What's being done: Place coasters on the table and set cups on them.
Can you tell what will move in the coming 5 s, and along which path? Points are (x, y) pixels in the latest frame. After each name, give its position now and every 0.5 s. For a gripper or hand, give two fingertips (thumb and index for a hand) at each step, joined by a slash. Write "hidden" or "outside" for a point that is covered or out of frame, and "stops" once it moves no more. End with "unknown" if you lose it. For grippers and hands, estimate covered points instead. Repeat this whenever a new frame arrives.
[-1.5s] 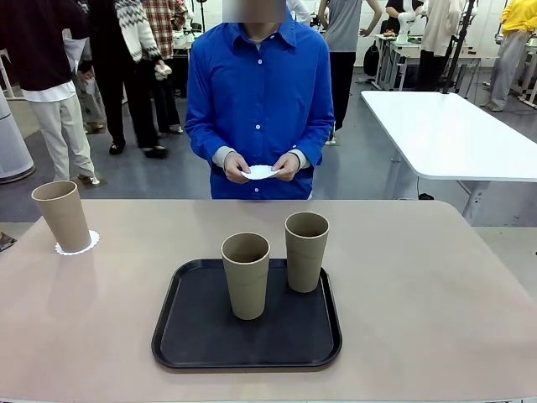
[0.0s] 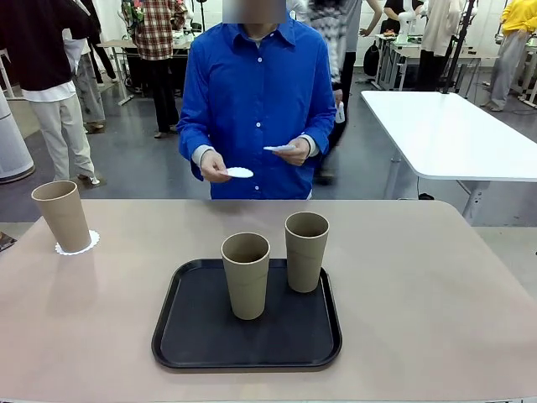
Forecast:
white paper coaster: (237, 172) (246, 226) (248, 230) stops
white paper coaster: (279, 148) (276, 147) (268, 150) (253, 154) (241, 157) (246, 158) (254, 159) (262, 159) stops
hand on the left: (226, 172)/(229, 177) (237, 223)/(232, 228) (233, 220)/(229, 232) (234, 186)/(230, 194) (235, 159)/(231, 165) (239, 160)/(236, 166) (247, 160)/(244, 166) (255, 160)/(252, 165) stops
hand on the right: (285, 145)/(276, 152) (283, 144)/(272, 151) (274, 149)/(264, 154) (260, 152)/(251, 159) (249, 155)/(241, 162) (253, 156)/(245, 163) (261, 157)/(254, 163) (269, 157)/(262, 163) stops
robot's left gripper: outside outside outside outside outside outside outside outside (63, 149)/(68, 143) (110, 218)/(122, 201) (146, 250)/(152, 229)

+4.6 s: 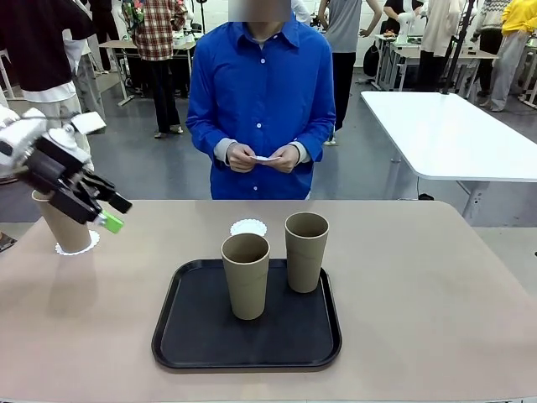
robot's left gripper: (118, 227)/(129, 209) (147, 253)/(153, 232) (146, 249)/(152, 228) (170, 246)/(179, 217) (175, 262)/(186, 230) (189, 274)/(200, 246) (210, 277)/(220, 248) (223, 291)/(233, 262) (229, 294)/(238, 266) (231, 298)/(241, 270) (240, 300)/(251, 270)

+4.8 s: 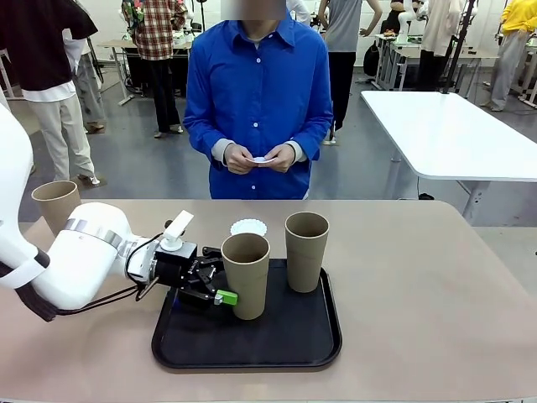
tan cup: (247, 275) (247, 275) (249, 274) (247, 264) (234, 212) (221, 161) (218, 163) (217, 177) (238, 173) (238, 171) (237, 180)
robot's left gripper: (237, 300)/(248, 270) (243, 301)/(253, 273) (245, 300)/(254, 275) (244, 296)/(253, 271) (223, 205)/(231, 183) (217, 180)/(226, 159) (215, 185)/(223, 165) (216, 201)/(223, 183) (237, 195)/(242, 178) (237, 194)/(242, 176) (234, 203)/(239, 186)

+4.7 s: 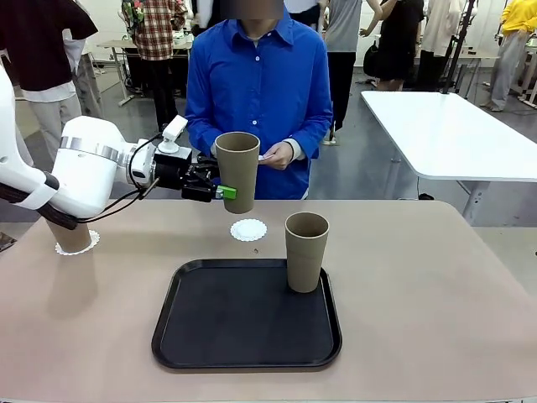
tan cup: (238, 171) (236, 186) (240, 191) (243, 194) (245, 199) stops
robot's left gripper: (237, 194)/(241, 177) (235, 206)/(239, 190) (240, 211)/(245, 196) (243, 214)/(248, 198) (244, 219)/(249, 204) (245, 222)/(249, 206) (243, 223)/(249, 205) (243, 223)/(248, 205) (239, 224)/(246, 206) (232, 224)/(239, 206) (202, 235)/(212, 214)

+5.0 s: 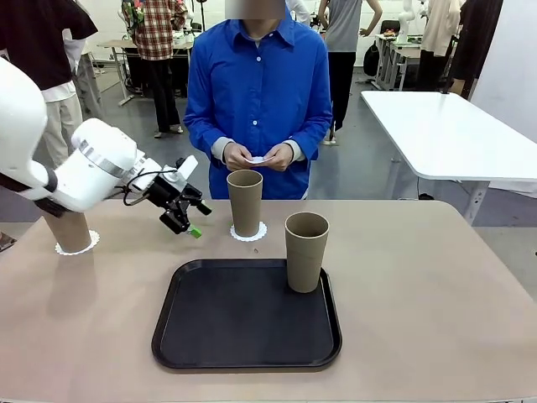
hand on the right: (264, 158)/(259, 165) (265, 158)/(260, 165) (266, 159)/(261, 165) (266, 159)/(261, 165) (266, 159)/(262, 166) (269, 161)/(264, 168) (270, 163)/(266, 169) stops
robot's left gripper: (202, 235)/(212, 214) (176, 233)/(191, 211) (176, 210)/(174, 189) (173, 199)/(164, 176) (173, 201)/(164, 178) (166, 206)/(152, 187) (69, 240)/(39, 226) (13, 237)/outside (18, 233)/outside outside outside

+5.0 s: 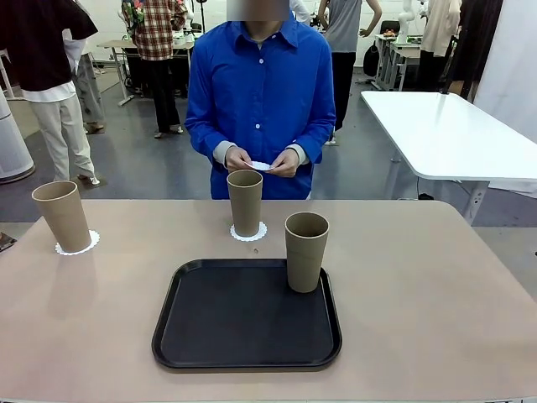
white paper coaster: (260, 166) (261, 166) (331, 201) (389, 233) (408, 248) stops
hand on the left: (251, 163)/(253, 169) (252, 163)/(253, 169) (251, 163)/(252, 168) (244, 163)/(245, 168) (241, 163)/(242, 168) (238, 170)/(237, 177) (234, 178)/(232, 186) (232, 185)/(230, 195) (223, 197)/(220, 207) (216, 207)/(211, 217) outside
hand on the right: (272, 165)/(268, 171) (274, 165)/(268, 171) (339, 194)/(346, 195) (387, 221)/(398, 220) (386, 214)/(397, 212) (316, 190)/(323, 194) (254, 178)/(257, 187) (256, 185)/(258, 195) (284, 196)/(287, 206) (307, 206)/(311, 215) outside
robot's right gripper: outside outside outside outside outside outside outside outside (490, 211)/(470, 190) (430, 242)/(413, 252) (402, 256)/(388, 272)

